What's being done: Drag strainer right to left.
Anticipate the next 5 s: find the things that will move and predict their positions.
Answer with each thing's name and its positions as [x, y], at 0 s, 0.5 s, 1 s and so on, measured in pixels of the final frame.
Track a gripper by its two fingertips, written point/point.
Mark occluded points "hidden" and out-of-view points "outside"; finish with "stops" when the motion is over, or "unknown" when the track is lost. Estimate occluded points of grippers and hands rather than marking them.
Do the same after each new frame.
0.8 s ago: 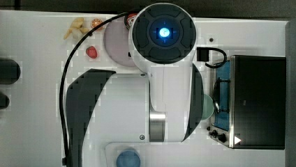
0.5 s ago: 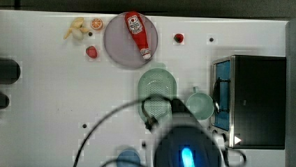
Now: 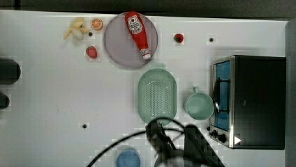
green oval strainer: [157, 96] [157, 96] [157, 96] [157, 96] [152, 97] [142, 96] [132, 96] [119, 97] [103, 95] [88, 95] [74, 94]
gripper: [179, 162]/[159, 130] [162, 130]/[154, 108] [153, 112]/[147, 92] [150, 113]/[148, 94] [140, 113]/[139, 95] [133, 111]/[132, 93] [118, 109]/[118, 91] [106, 110]/[105, 92] [92, 108]/[92, 89] [76, 102]/[76, 83] [66, 105]/[67, 86]

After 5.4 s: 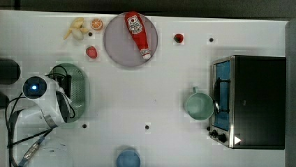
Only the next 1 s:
gripper: [60, 103]/[61, 85] [53, 106]/[54, 87] [59, 114]/[56, 95]

